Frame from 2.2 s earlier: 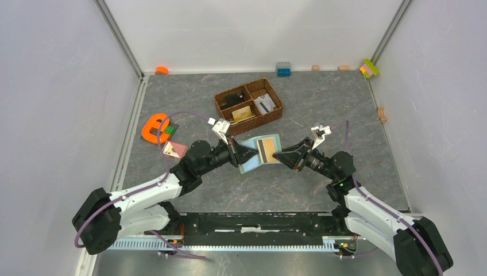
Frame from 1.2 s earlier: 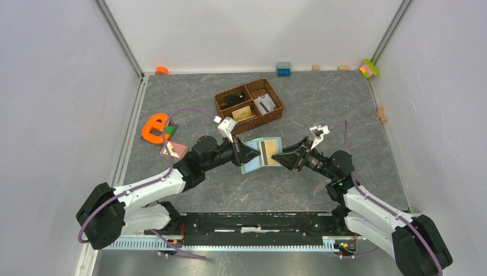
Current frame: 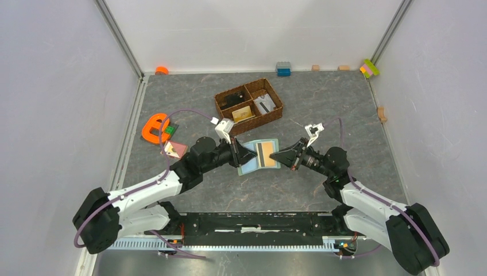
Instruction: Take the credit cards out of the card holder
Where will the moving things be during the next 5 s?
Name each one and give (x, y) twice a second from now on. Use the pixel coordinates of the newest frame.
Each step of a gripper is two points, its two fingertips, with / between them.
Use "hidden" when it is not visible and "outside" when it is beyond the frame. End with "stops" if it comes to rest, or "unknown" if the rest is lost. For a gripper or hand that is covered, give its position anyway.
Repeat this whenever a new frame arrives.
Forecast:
robot's left gripper: (255, 152)/(256, 152) (237, 143)/(250, 146) (251, 148)/(261, 152) (255, 149)/(264, 154) (258, 153)/(266, 158) (261, 154)/(267, 158) (264, 154)/(268, 156) stops

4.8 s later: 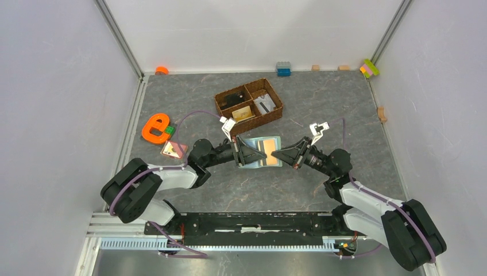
light green card holder: (260, 152) (260, 152) (261, 152) (261, 153) (262, 153) (262, 153) (263, 150) (267, 150) (284, 143) (293, 139) (292, 140)
orange credit card with black stripe: (268, 152) (268, 152) (269, 152) (269, 153) (268, 153) (266, 153) (261, 149) (257, 146) (249, 128) (244, 113) hidden
robot's left gripper: (267, 155)/(267, 156) (266, 156)/(266, 156) (266, 156)/(266, 156) (263, 155)/(263, 155) (263, 155)/(263, 155) (260, 153)/(260, 153) (253, 147)/(253, 147) (251, 145)/(251, 145) (243, 123)/(243, 123) (238, 116)/(238, 116) (240, 108)/(240, 108)
robot's right gripper: (272, 152)/(272, 152) (273, 153)/(273, 152) (273, 153)/(273, 152) (273, 154)/(273, 153) (273, 154)/(274, 154) (275, 153)/(275, 153) (278, 150)/(278, 150) (279, 152)/(279, 152) (301, 143)/(301, 143) stops

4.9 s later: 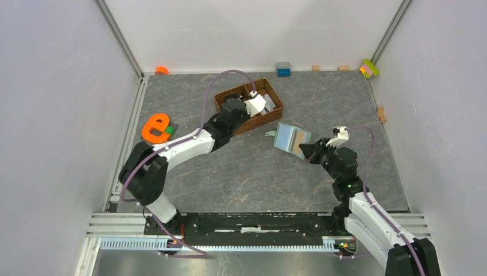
light green card holder: (292, 140) (292, 140) (292, 140) (289, 141) (279, 145) (284, 140) (278, 146) (277, 147) (277, 147) (274, 148) (272, 147)
robot's left gripper: (239, 108)/(239, 108) (239, 113)/(239, 113) (235, 107)/(239, 113) (239, 105)/(254, 118) (242, 134)/(264, 143) (244, 145)/(263, 150) (247, 143)/(263, 148) (257, 146)/(268, 152) (265, 153)/(265, 153) (261, 152)/(261, 152) (260, 151)/(260, 151)
robot's right gripper: (301, 144)/(302, 144) (301, 144)/(302, 144) (301, 144)/(302, 144) (299, 144)/(300, 144) (290, 148)/(291, 148) (296, 145)/(296, 145) (290, 149)/(290, 149) stops

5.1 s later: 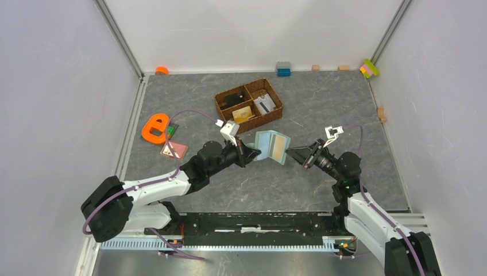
robot's right gripper: (286, 150)/(287, 149) (286, 150)/(286, 150) (283, 151)/(283, 151) (281, 152)/(281, 151) (280, 153)/(281, 152) (279, 154)/(281, 152) (278, 155)/(281, 153) (280, 152)/(280, 152) (280, 153)/(280, 153) (277, 154)/(277, 154) (276, 155)/(278, 152)

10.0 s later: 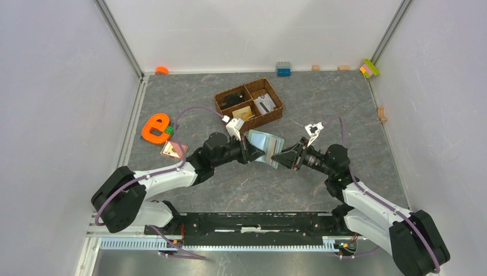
light green card holder: (265, 149) (269, 151) (277, 155) (280, 154) (280, 151) (280, 151) (276, 150) (275, 151) stops
robot's left gripper: (264, 152)/(264, 152) (266, 155)/(267, 156) (274, 159)/(275, 159) (280, 160)/(281, 160) (282, 156)/(282, 156) (281, 155)/(281, 155) (276, 152)/(276, 152) (262, 146)/(263, 144) (259, 142)/(260, 140) (262, 144)/(265, 143) (264, 145)/(264, 145)
robot's right gripper: (272, 156)/(274, 154) (270, 158)/(274, 154) (270, 159)/(275, 154) (270, 160)/(277, 155) (271, 156)/(279, 151) (274, 153)/(280, 150) (279, 150)/(282, 148) (280, 151)/(281, 150) (279, 153)/(280, 153) stops

